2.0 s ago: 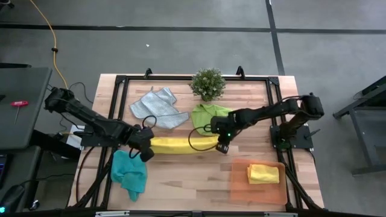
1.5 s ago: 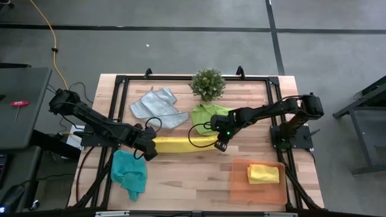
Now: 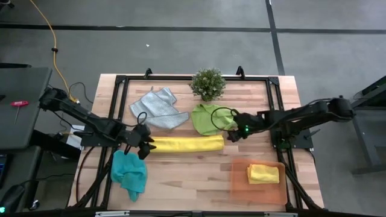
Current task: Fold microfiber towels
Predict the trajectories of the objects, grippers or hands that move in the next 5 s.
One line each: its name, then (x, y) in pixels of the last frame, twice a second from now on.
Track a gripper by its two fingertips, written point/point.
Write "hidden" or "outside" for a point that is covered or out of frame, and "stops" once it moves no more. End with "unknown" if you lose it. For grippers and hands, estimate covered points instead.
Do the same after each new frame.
large yellow towel: (186, 144) (186, 144) (188, 144) (198, 144) (202, 143) (196, 142) (191, 142) (187, 142) (185, 142) stops
robot's left gripper: (154, 142)/(156, 148) (153, 143)/(155, 148) (153, 143)/(155, 149) (158, 146)/(159, 151) (168, 142)/(168, 146) (175, 145)/(175, 145) (174, 144)/(174, 144) (176, 141)/(176, 141) (178, 138)/(178, 138) (184, 136)/(184, 136) (192, 141)/(192, 142)
robot's right gripper: (227, 139)/(231, 137) (220, 144)/(224, 143) (215, 144)/(219, 143) (227, 142)/(227, 142) (237, 135)/(237, 135) (225, 133)/(225, 133) (208, 132)/(208, 132) (191, 137)/(191, 137) (188, 137)/(188, 137) stops

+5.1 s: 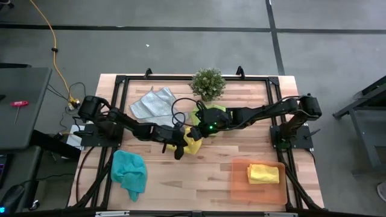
robot's left gripper: (195, 143)/(195, 143) (195, 143)/(195, 143) (175, 132)/(175, 132) (164, 121)/(164, 121) (163, 118)/(163, 118) (163, 118)/(163, 118) (164, 121)/(164, 121) (177, 131)/(177, 131) (177, 135)/(177, 135) (182, 136)/(182, 136) (175, 143)/(175, 143)
robot's right gripper: (187, 135)/(187, 135) (188, 135)/(188, 135) (187, 136)/(187, 136) (179, 139)/(179, 139) (174, 138)/(174, 138) (171, 141)/(173, 141) (182, 137)/(186, 132) (188, 138)/(189, 137) (192, 148)/(192, 148) (195, 149)/(195, 149) (195, 150)/(195, 150)

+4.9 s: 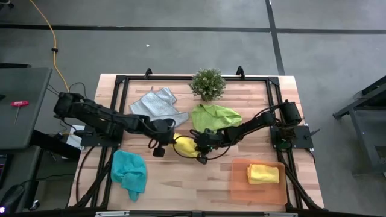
robot's left gripper: (176, 143)/(176, 143) (166, 135)/(166, 135) (175, 139)/(175, 139) (180, 143)/(180, 143) (176, 141)/(176, 141) (177, 135)/(177, 135) (183, 145)/(183, 145) (181, 147)/(181, 147) (180, 147)/(180, 147) (176, 139)/(176, 139) (168, 129)/(168, 129)
robot's right gripper: (195, 149)/(195, 149) (196, 152)/(196, 152) (197, 154)/(197, 154) (196, 159)/(196, 159) (198, 161)/(198, 161) (200, 162)/(200, 162) (198, 161)/(198, 161) (200, 161)/(200, 161) (207, 163)/(207, 163) (218, 152)/(218, 152) (209, 155)/(212, 154)

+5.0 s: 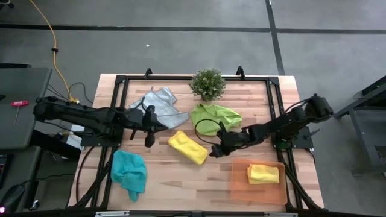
large yellow towel: (188, 147) (188, 147) (188, 147) (203, 160) (218, 172) (233, 184) (243, 187) (253, 189) (260, 191) (264, 191) (265, 191)
robot's right gripper: (209, 155)/(212, 154) (199, 161)/(207, 162) (197, 153)/(204, 156) (204, 159)/(204, 159) (226, 176)/(226, 176) (247, 185)/(247, 185) (265, 188)/(265, 188) (273, 190)/(273, 190) (279, 190)/(279, 190) (280, 192)/(280, 192) (280, 188)/(286, 187)

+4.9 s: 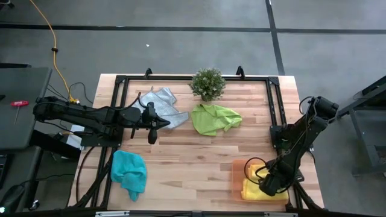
large yellow towel: (265, 190) (265, 191) (264, 191) (264, 192) (263, 193) (262, 193) (262, 193) (261, 193) (261, 193) (261, 193) (254, 194)
orange plastic tray: (260, 182) (260, 182) (260, 182) (259, 183) (258, 184) (256, 185) (256, 185) (255, 184) (255, 184) (255, 184) (253, 186)
small folded yellow towel: (264, 174) (264, 174) (264, 174) (263, 175) (261, 175) (260, 176) (260, 176) (260, 176) (259, 176) (259, 176) (255, 177)
robot's left gripper: (170, 123)/(170, 123) (170, 123)/(170, 123) (170, 123)/(170, 123) (170, 123)/(170, 123) (170, 123)/(170, 123) (170, 123)/(170, 123) (182, 155)/(182, 155) (210, 171)/(210, 171) (221, 178)/(221, 178) (223, 181)/(223, 181) (223, 181)/(223, 181)
robot's right gripper: (280, 189)/(285, 187) (274, 183)/(281, 181) (275, 187)/(275, 186) (280, 188)/(280, 188) (274, 187)/(274, 187) (264, 195)/(264, 195) (252, 189)/(252, 189) (252, 190)/(252, 190) (250, 194)/(250, 194) (248, 193)/(248, 193) (236, 193)/(236, 193)

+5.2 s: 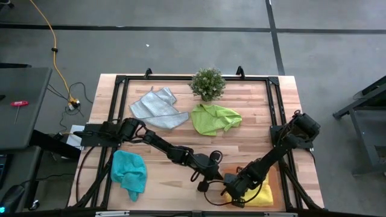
large yellow towel: (250, 195) (258, 197) (263, 195) stops
orange plastic tray: (251, 187) (258, 190) (259, 188) stops
small folded yellow towel: (253, 177) (259, 180) (262, 178) stops
robot's left gripper: (223, 180)/(223, 180) (223, 180)/(223, 180) (223, 180)/(223, 180) (222, 171)/(222, 171) (205, 129)/(205, 129) (171, 116)/(171, 116) (164, 110)/(164, 110) stops
robot's right gripper: (234, 192)/(234, 192) (243, 198)/(243, 198) (249, 193)/(249, 193) (248, 180)/(248, 180) (219, 150)/(219, 150) (204, 120)/(204, 120) (204, 117)/(204, 117) (223, 125)/(224, 121) (228, 134)/(227, 127) (227, 130)/(225, 123) (225, 124)/(225, 124)

